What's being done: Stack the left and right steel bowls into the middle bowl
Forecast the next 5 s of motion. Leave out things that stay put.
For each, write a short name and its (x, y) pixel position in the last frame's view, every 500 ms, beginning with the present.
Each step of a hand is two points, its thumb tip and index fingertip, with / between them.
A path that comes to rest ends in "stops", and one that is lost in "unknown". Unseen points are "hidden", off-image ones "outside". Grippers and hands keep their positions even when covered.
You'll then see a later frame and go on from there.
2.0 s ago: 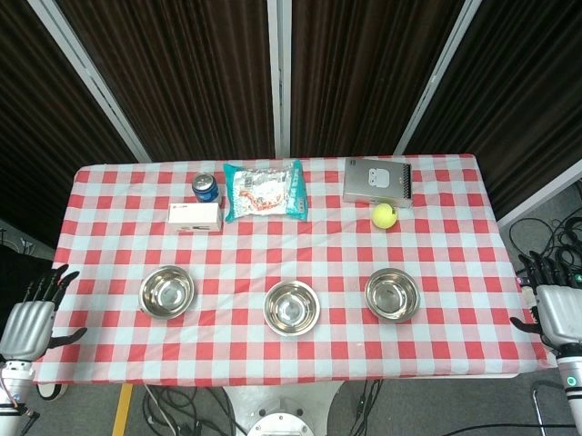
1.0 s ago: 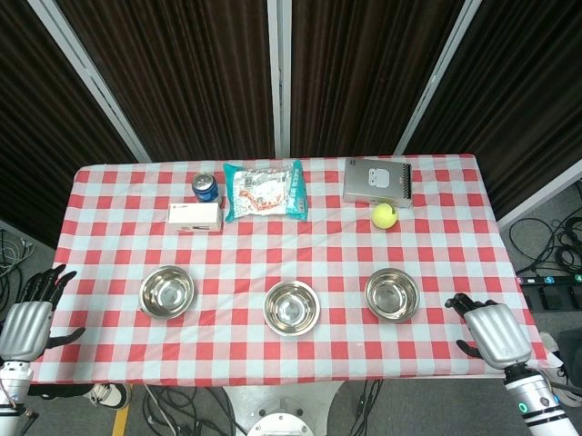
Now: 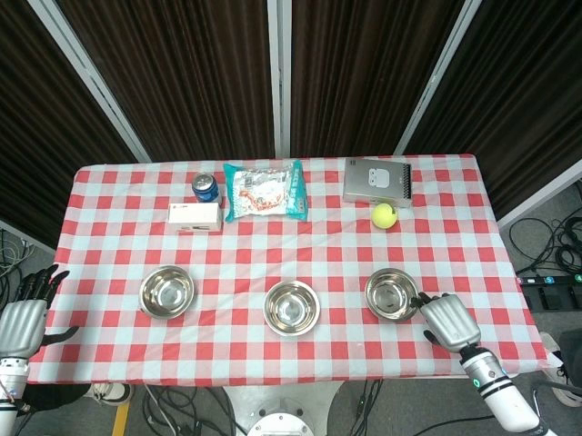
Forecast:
steel bowl: (392, 295) (392, 295) (392, 295) (392, 295) (395, 287) (397, 285) (394, 284) (395, 280) (383, 276) (340, 279) (304, 295)
left robot hand: (78, 327)/(68, 272) (75, 326)/(65, 272) (73, 326)/(63, 271) (72, 326)/(62, 272) (72, 326)/(61, 272) (72, 326)/(61, 272) (72, 326)/(61, 272) (72, 326)/(61, 271) (71, 325)/(60, 271) (70, 326)/(59, 272) (68, 325)/(55, 272)
right robot hand: (425, 332)/(411, 302) (410, 326)/(397, 301) (403, 323)/(390, 299) (401, 322)/(387, 298) (397, 313)/(386, 294) (398, 311)/(388, 292) (399, 308)/(389, 290) (397, 304)/(388, 286) (384, 301)/(374, 284) (340, 304)/(329, 290) (309, 319)/(297, 303)

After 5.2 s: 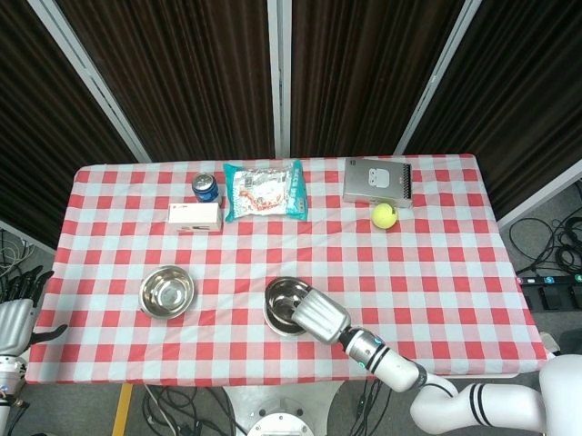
steel bowl: (166, 292) (166, 292) (166, 292) (166, 292) (166, 292) (166, 292) (166, 292) (163, 290) (162, 288) (185, 289) (223, 295)
left robot hand: (66, 325)/(54, 272) (67, 326)/(55, 272) (75, 326)/(65, 271) (91, 330)/(85, 275) (119, 330)/(123, 287) (150, 328)/(166, 300) (152, 324)/(166, 302) (155, 316)/(166, 300) (158, 313)/(169, 298) (181, 315)/(191, 300) (218, 322)/(227, 307)
right robot hand: (296, 324)/(285, 308) (307, 312)/(295, 290) (411, 280)/(395, 237) (485, 278)/(488, 219) (497, 275)/(503, 214) (496, 271)/(501, 212) (497, 270)/(503, 212) (497, 271)/(502, 212) (498, 272)/(504, 213) (499, 265)/(509, 206) (500, 255)/(517, 194)

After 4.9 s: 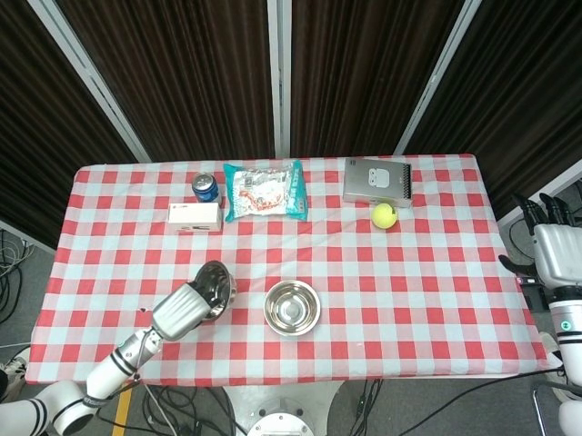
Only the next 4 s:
steel bowl: (214, 290) (250, 304) (265, 304) (274, 303) (284, 304) (289, 307) stops
left robot hand: (209, 317)/(218, 302) (246, 331)/(256, 316) (263, 330)/(274, 317) (271, 328)/(282, 315) (276, 329)/(287, 315) (257, 306)/(269, 292) (189, 277)/(193, 249) (94, 289)/(82, 238) (64, 318)/(46, 267)
right robot hand: (499, 257)/(515, 195) (505, 251)/(524, 189) (513, 247)/(535, 183) (521, 241)/(549, 175) (527, 236)/(559, 170) (525, 238)/(556, 173) (504, 260)/(521, 198) (477, 305)/(474, 247) (474, 330)/(467, 272)

